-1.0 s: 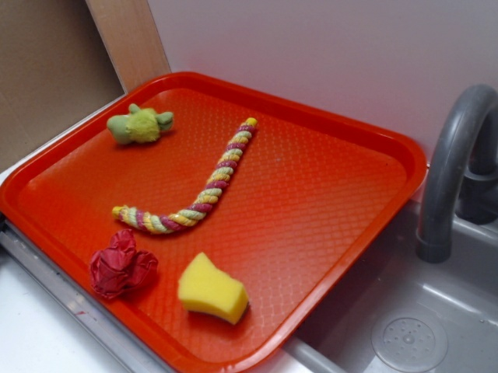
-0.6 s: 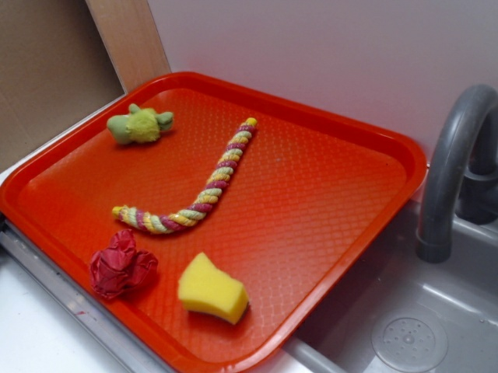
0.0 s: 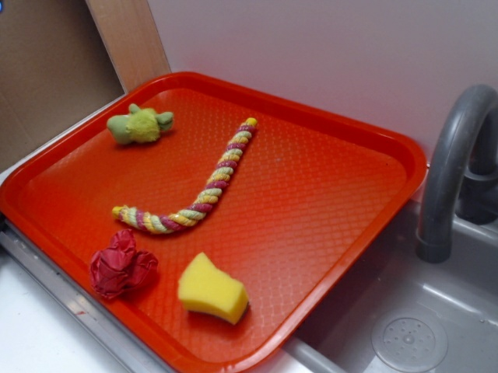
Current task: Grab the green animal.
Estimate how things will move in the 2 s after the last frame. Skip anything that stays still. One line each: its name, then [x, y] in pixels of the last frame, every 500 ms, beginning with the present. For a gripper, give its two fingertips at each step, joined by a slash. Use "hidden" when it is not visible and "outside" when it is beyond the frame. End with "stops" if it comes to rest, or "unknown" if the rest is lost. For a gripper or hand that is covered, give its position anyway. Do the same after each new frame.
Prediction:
green plush animal: [139, 126] [139, 126] [139, 126] [137, 127] [113, 110]
black robot gripper: outside outside [101, 133]/[128, 101] [119, 154]/[139, 124] [114, 144]/[123, 119]

